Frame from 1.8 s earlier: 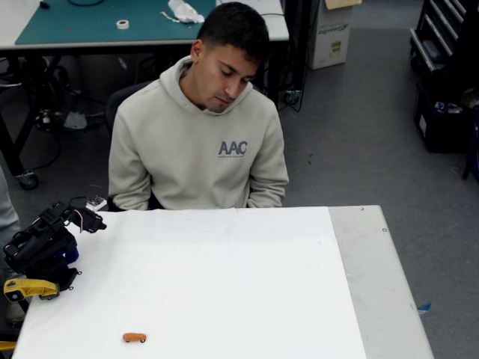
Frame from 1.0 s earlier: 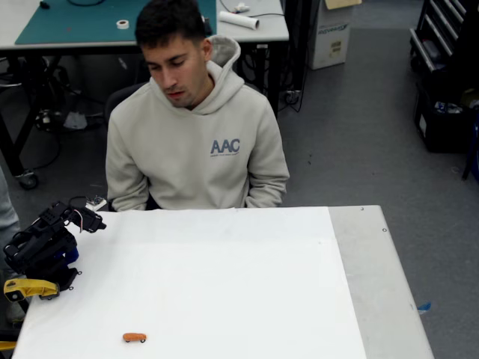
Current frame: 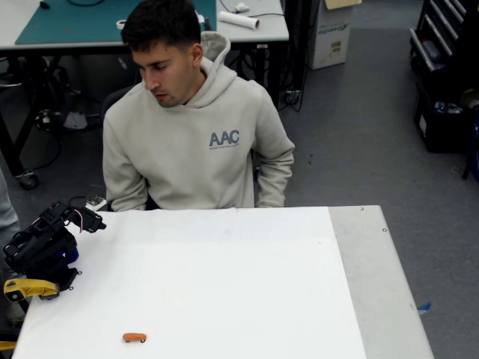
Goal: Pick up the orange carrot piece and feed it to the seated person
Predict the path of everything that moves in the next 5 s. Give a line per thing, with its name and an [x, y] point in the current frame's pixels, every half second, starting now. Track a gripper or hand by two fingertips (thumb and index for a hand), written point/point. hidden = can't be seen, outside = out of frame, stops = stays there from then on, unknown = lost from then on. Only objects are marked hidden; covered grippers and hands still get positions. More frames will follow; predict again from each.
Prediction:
person's hand: outside outside [216, 94]/[192, 104] [215, 77]/[179, 86] [210, 74]/[174, 81] [206, 73]/[173, 81] [199, 81]/[171, 90] [173, 124]/[164, 129] [149, 108]/[139, 118] [236, 169]/[240, 182] outside
gripper: [106, 227]/[106, 227] [106, 227]/[106, 227] [106, 227]/[106, 227] [106, 227]/[106, 227] [108, 219]/[108, 219] [121, 217]/[121, 217] [141, 244]/[141, 244] [151, 268]/[151, 268] [146, 302]/[146, 302] [135, 326]/[135, 326] [131, 331]/[131, 331]

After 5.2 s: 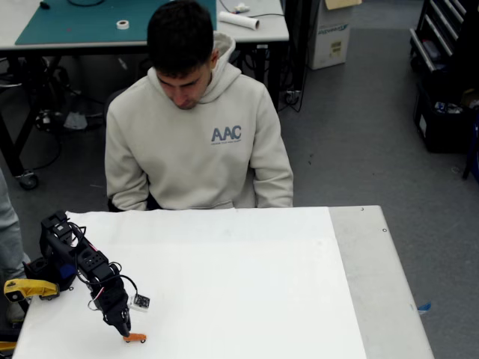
orange carrot piece: [135, 337] [135, 337] [135, 337] [134, 340] [134, 339] [142, 325] [159, 284] [174, 229] [183, 173] [178, 129] [174, 115]
gripper: [131, 331]/[129, 335] [133, 328]/[129, 342] [133, 335]/[129, 349] [138, 338]/[136, 348] [132, 336]/[131, 340] [139, 325]/[138, 329] [165, 288]/[164, 292] [179, 235]/[178, 239] [184, 169]/[186, 168] [176, 120]/[177, 117] [173, 105]/[172, 102]

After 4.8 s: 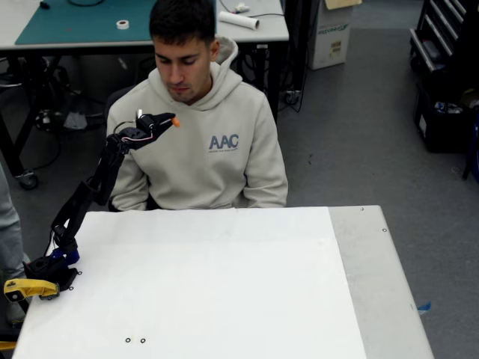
orange carrot piece: [174, 120] [173, 108] [172, 104] [173, 105] [175, 107] [174, 106] [174, 105] [174, 102] [175, 100] stops
gripper: [176, 118]/[177, 115] [176, 102]/[175, 100] [175, 101]/[174, 98] [174, 101]/[173, 99] [176, 102]/[175, 100] [176, 102]/[175, 100] [175, 101]/[173, 96] [194, 116]/[191, 110] [196, 120]/[196, 120] [206, 136]/[206, 136] [179, 139]/[179, 139]

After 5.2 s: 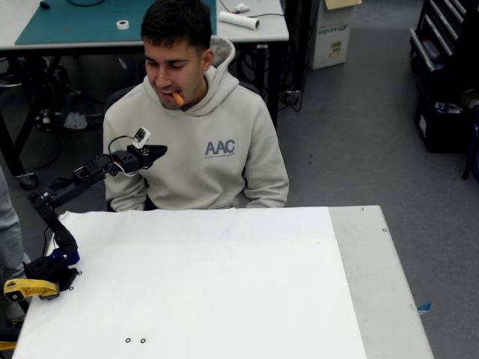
gripper: [166, 148]/[166, 148] [136, 181]/[136, 181] [124, 190]/[124, 190] [120, 215]/[120, 215] [118, 220]/[118, 220] stops

